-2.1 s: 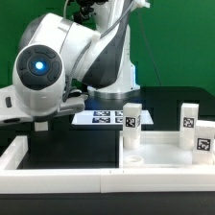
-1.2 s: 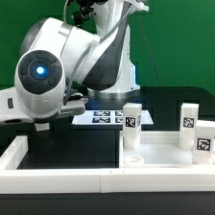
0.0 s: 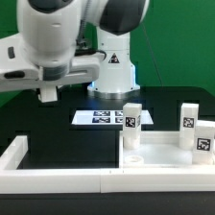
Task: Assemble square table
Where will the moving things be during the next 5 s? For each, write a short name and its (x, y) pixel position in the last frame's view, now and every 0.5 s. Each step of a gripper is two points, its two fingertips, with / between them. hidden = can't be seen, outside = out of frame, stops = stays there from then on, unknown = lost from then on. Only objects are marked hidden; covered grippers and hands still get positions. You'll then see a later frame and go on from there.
white table leg: (49, 90) (71, 89) (80, 83) (99, 88) (127, 100) (139, 110) (126, 114) (116, 116) (118, 115) (125, 122) (136, 131)
gripper: (39, 92)/(53, 90) (47, 91)/(62, 90) (75, 73)/(93, 73) (68, 79)/(87, 80) (130, 101)/(148, 101) (116, 101)/(134, 100) (97, 106)/(114, 108) (108, 110)/(126, 111) (104, 109)/(122, 109) (113, 116)/(130, 115) (125, 125)/(143, 124)

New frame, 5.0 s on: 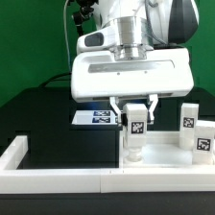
white table leg: (136, 131) (137, 136) (136, 143) stops
gripper: (125, 125)/(143, 124) (126, 129)/(143, 128) (120, 132)/(148, 130) (114, 132)/(154, 130) (115, 133)/(154, 130) (115, 132)/(155, 126) (120, 130)/(159, 123) (110, 131)/(150, 124) (117, 134)/(150, 129) (125, 132)/(143, 131) (127, 132)/(140, 135)

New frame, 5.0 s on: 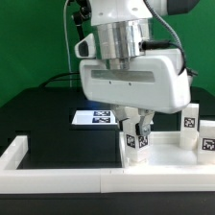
gripper: (127, 132)/(140, 135) (129, 130)/(133, 135) (129, 129)/(161, 133) (123, 132)/(165, 130) (133, 131)/(152, 132) (131, 132)/(143, 135) (137, 131)/(141, 136) (130, 132)/(161, 136) (119, 137)/(161, 135) (130, 137)/(149, 137) (130, 137)/(142, 140)

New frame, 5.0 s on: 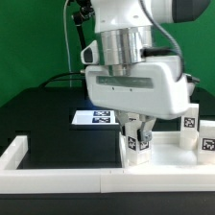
gripper: (130, 137)/(142, 140) (135, 137)/(138, 141) (125, 137)/(151, 141) (122, 138)/(163, 138) (128, 138)/(156, 138) (130, 139)/(144, 141) (138, 136)/(140, 141) (126, 137)/(155, 142) (122, 139)/(160, 139) (128, 139)/(151, 138) (130, 138)/(144, 140)

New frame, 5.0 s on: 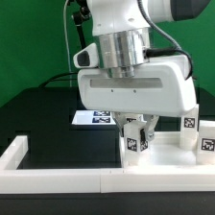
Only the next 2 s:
gripper: (130, 138)/(144, 140) (140, 136)/(142, 141) (142, 135)/(139, 142) (148, 122)/(143, 135) (154, 90)/(149, 96)

